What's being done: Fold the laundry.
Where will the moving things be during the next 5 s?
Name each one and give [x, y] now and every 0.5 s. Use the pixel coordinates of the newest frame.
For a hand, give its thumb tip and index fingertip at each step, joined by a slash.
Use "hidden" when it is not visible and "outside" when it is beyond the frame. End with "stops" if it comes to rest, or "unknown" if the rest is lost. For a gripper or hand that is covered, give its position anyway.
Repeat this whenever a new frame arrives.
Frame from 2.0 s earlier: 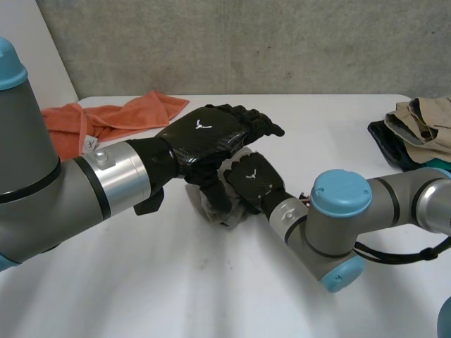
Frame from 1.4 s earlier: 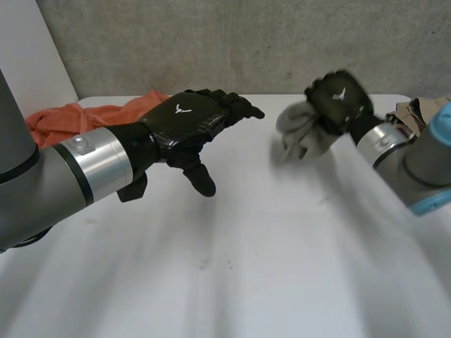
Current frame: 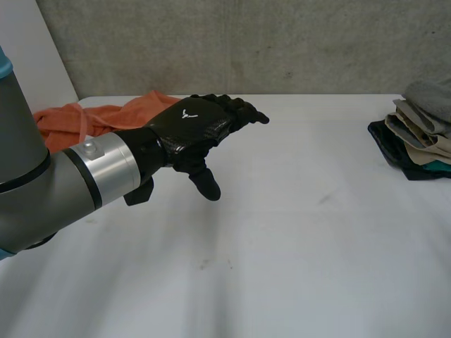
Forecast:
orange towel: [100, 124] [100, 124] [100, 124] [100, 124] [100, 125] [100, 126] [100, 126] [100, 125] [100, 123] [187, 158] [207, 178]
left robot hand: [216, 198]/[268, 121] [204, 165]/[245, 83] [90, 89]/[95, 15] [80, 137]/[86, 88] [82, 147]/[90, 104] [92, 133]/[102, 83] [87, 134]/[95, 90] [72, 146]/[75, 118] [72, 136]/[77, 106] [237, 146]/[247, 122] [177, 143]/[191, 94]
right robot hand: outside outside [316, 168]/[292, 103] [330, 210]/[302, 151] [337, 227]/[307, 169] [338, 226]/[309, 168] [340, 223]/[311, 165] [342, 219]/[314, 161] [343, 219]/[314, 161] [357, 208]/[331, 149] [347, 214]/[322, 152]

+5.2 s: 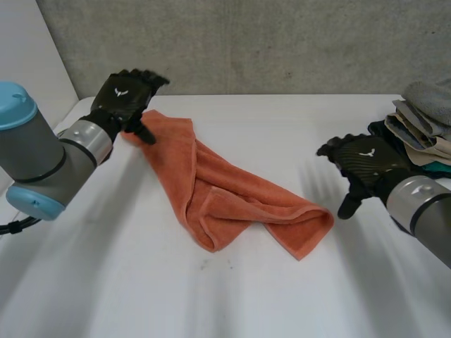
orange towel: [215, 187] [214, 187] [212, 186] [216, 182] [222, 178] [228, 174] [228, 183] [228, 189] [228, 189] [231, 190] [245, 191]
left robot hand: [153, 142]/[168, 82] [158, 168]/[186, 124] [180, 174]/[203, 145] [179, 182]/[198, 155] [174, 194]/[189, 164] [168, 206]/[180, 173] [160, 189]/[185, 155] [158, 176]/[189, 143] [171, 174]/[193, 154] [164, 173]/[185, 153] [121, 190]/[142, 169]
right robot hand: [342, 216]/[319, 153] [244, 234]/[222, 177] [252, 215]/[232, 178] [282, 201]/[264, 164] [315, 182]/[301, 146] [348, 163]/[337, 128] [350, 172]/[337, 137] [351, 180]/[337, 145] [350, 184]/[335, 149] [356, 188]/[341, 153] [388, 199]/[367, 167]

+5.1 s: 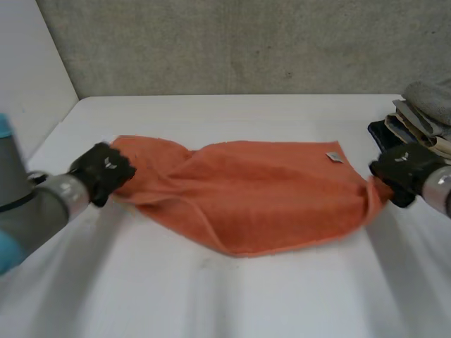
orange towel: [248, 192] [249, 228] [217, 63] [227, 108] [237, 153] [247, 198] [245, 194] [244, 191] [243, 189] [259, 190] [247, 194]
left robot hand: [113, 193]/[134, 173] [83, 256]/[105, 228] [30, 15]/[41, 4] [53, 70]/[64, 52] [76, 125]/[88, 100] [99, 180]/[111, 148] [108, 182]/[122, 141] [118, 185]/[132, 133] [124, 187]/[138, 129] [122, 183]/[136, 124] [114, 175]/[126, 111]
right robot hand: [395, 201]/[372, 170] [436, 244]/[404, 213] [437, 6]/[421, 1] [427, 69]/[412, 56] [418, 131]/[402, 111] [408, 194]/[393, 165] [401, 208]/[384, 171] [393, 223]/[376, 177] [387, 223]/[372, 181] [413, 207]/[402, 178] [303, 207]/[282, 180]

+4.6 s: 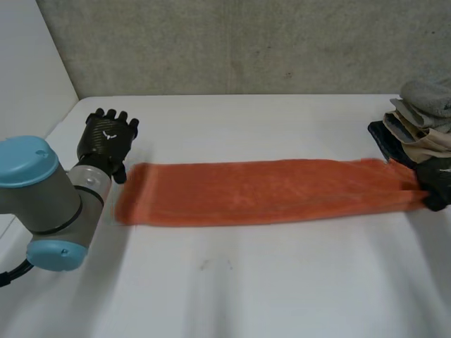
orange towel: [266, 191] [243, 195] [228, 198] [229, 198] [229, 199] [229, 199] [229, 199] [227, 196] [262, 206] [244, 215] [244, 215]
left robot hand: [121, 182]/[135, 122] [112, 173]/[124, 109] [126, 177]/[138, 112] [172, 200]/[191, 140] [218, 223]/[245, 168] [220, 224]/[249, 165] [201, 196]/[216, 140] [168, 177]/[178, 120] [171, 184]/[185, 121] [170, 169]/[181, 100] [223, 206]/[233, 138]
right robot hand: [428, 205]/[416, 175] [271, 208]/[249, 181] [198, 215]/[170, 184] [249, 230]/[224, 186] [300, 244]/[278, 188] [300, 247]/[277, 191] [300, 248]/[278, 192] [299, 245]/[279, 192] [342, 218]/[325, 189] [204, 246]/[181, 216] [294, 210]/[275, 150]

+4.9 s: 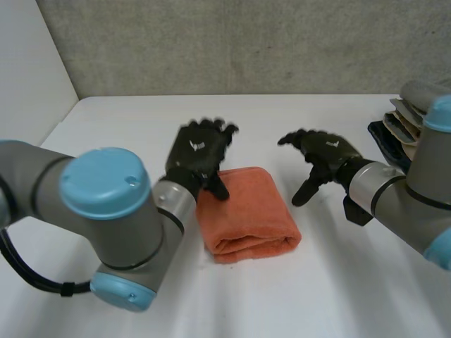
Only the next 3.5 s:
orange towel: [244, 215] [244, 215] [242, 215] [235, 204] [227, 193] [257, 164] [345, 108] [433, 51]
left robot hand: [225, 197]/[235, 128] [214, 240]/[222, 177] [240, 204]/[289, 131] [237, 201]/[286, 128] [233, 199]/[283, 125] [229, 196]/[280, 121] [225, 192]/[274, 117] [221, 188]/[269, 113]
right robot hand: [296, 204]/[279, 142] [284, 235]/[259, 183] [267, 255]/[238, 192] [259, 234]/[233, 184] [250, 214]/[227, 175] [245, 201]/[224, 170] outside outside

